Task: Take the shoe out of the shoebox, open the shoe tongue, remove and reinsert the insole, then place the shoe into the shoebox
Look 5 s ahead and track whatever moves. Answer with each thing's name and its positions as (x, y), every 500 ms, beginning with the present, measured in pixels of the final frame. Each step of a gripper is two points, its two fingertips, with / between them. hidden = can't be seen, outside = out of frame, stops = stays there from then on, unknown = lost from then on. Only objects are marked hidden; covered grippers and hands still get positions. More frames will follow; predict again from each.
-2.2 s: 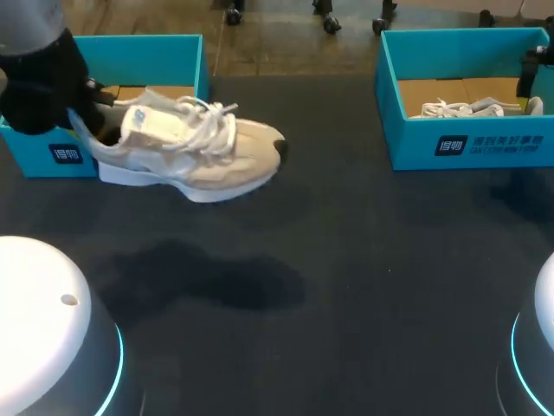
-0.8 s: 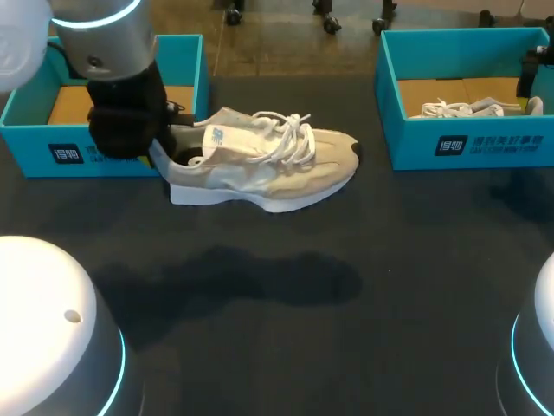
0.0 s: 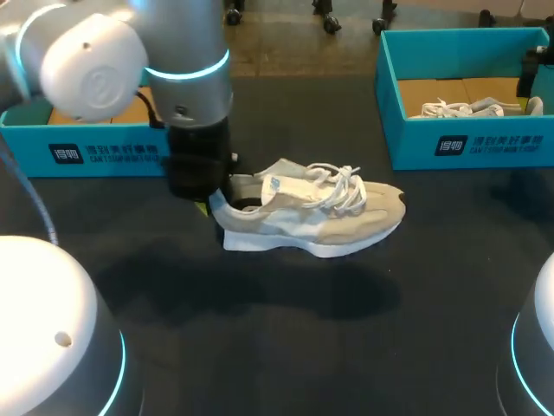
beige and white sneaker: (306, 211) (314, 229) (323, 247) (329, 263) (333, 277) (336, 288) stops
robot's left gripper: (219, 214)/(209, 212) (225, 219)/(215, 217) (243, 250)/(234, 248) (246, 256)/(237, 254) (249, 273)/(241, 271) (257, 276)/(248, 274) (275, 273)/(241, 267) (268, 253)/(217, 258) (250, 245)/(204, 265) (223, 238)/(181, 271) (204, 246)/(170, 283)

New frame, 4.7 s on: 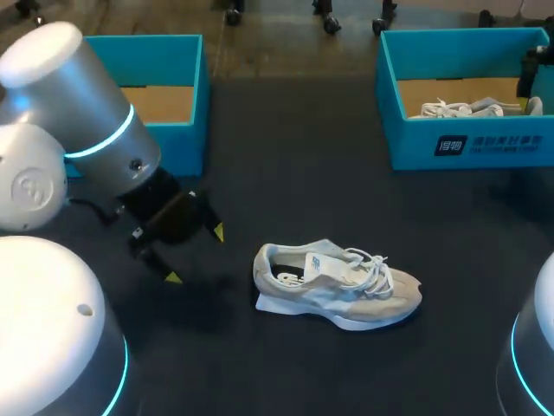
robot's left gripper: (218, 240)/(181, 277) (204, 247)/(171, 284) (203, 251)/(180, 282) (204, 263)/(188, 300) (208, 267)/(194, 304) (228, 264)/(217, 298) (232, 262)/(223, 294) (242, 257)/(235, 291) (258, 261)/(251, 296) (268, 263)/(262, 299) (278, 261)/(273, 298)

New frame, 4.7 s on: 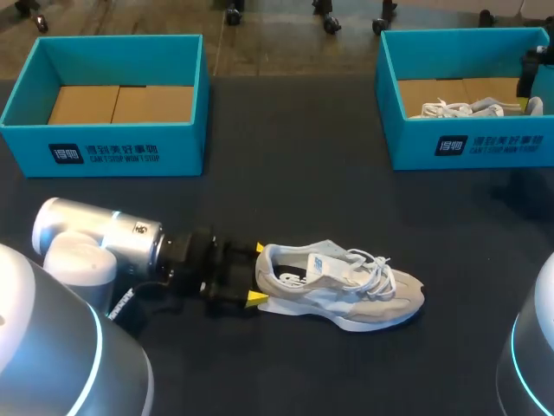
robot's left gripper: (272, 262)/(266, 298) (282, 261)/(276, 298) (288, 263)/(282, 301) (295, 263)/(288, 300) (296, 266)/(290, 302) (290, 267)/(287, 301) (286, 269)/(284, 302) stops
robot's right gripper: (526, 110)/outside (526, 110)/outside (526, 110)/outside (526, 110)/outside (526, 110)/outside (526, 110)/outside (526, 110)/outside (519, 104)/outside (480, 136)/(530, 150) (462, 149)/(512, 163) (410, 171)/(456, 189)

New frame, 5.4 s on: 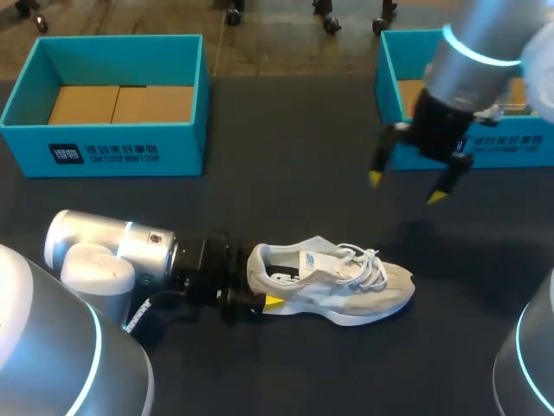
robot's right gripper: (380, 184)/(428, 199) (327, 190)/(376, 203) (294, 212)/(343, 224) (278, 221)/(328, 231) (274, 235)/(323, 244) (272, 252)/(320, 258) (280, 265)/(329, 266) (291, 266)/(340, 262) (297, 270)/(344, 262) (306, 269)/(353, 261) (319, 261)/(367, 261)

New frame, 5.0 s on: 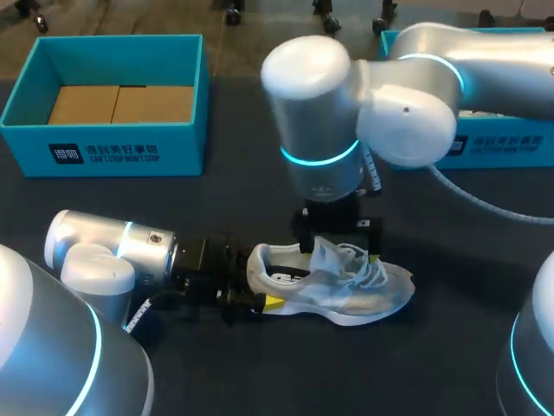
robot's right gripper: (319, 261)/(367, 261) (322, 258)/(362, 264) (331, 257)/(352, 262) (335, 256)/(345, 257) (345, 256)/(347, 256) (371, 260)/(372, 260) (389, 274)/(390, 274) (392, 291)/(394, 291) (386, 269)/(412, 275) (382, 223)/(427, 220) (367, 179)/(408, 156)

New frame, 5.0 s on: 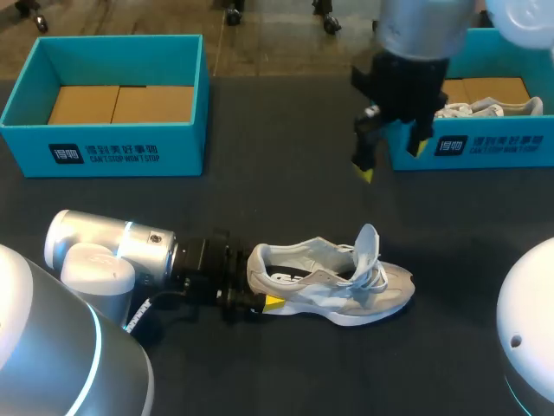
robot's right gripper: (369, 180)/(410, 158) (343, 169)/(352, 159) (333, 164)/(333, 164) (306, 191)/(306, 191) (305, 196)/(305, 196) (302, 239)/(302, 239) (308, 248)/(308, 248) (302, 259)/(302, 259) (304, 262)/(304, 262) (319, 267)/(319, 267) (326, 281)/(326, 266)

